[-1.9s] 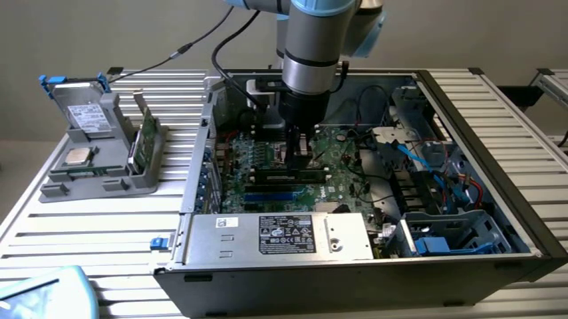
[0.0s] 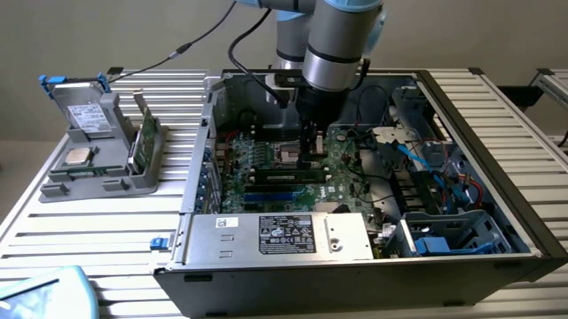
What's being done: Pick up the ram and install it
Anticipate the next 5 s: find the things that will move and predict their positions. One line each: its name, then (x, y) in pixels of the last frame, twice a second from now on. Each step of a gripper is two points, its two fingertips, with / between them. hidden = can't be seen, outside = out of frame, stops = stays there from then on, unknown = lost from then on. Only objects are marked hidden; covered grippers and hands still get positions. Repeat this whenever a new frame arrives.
gripper: (302, 166)/(303, 166) (306, 166)/(306, 167) (307, 167)/(307, 168) (307, 169)/(307, 170) (307, 171)/(307, 171) (307, 172)/(307, 172) (306, 168)/(306, 169) (298, 168)/(298, 168) (291, 168)/(291, 168) stops

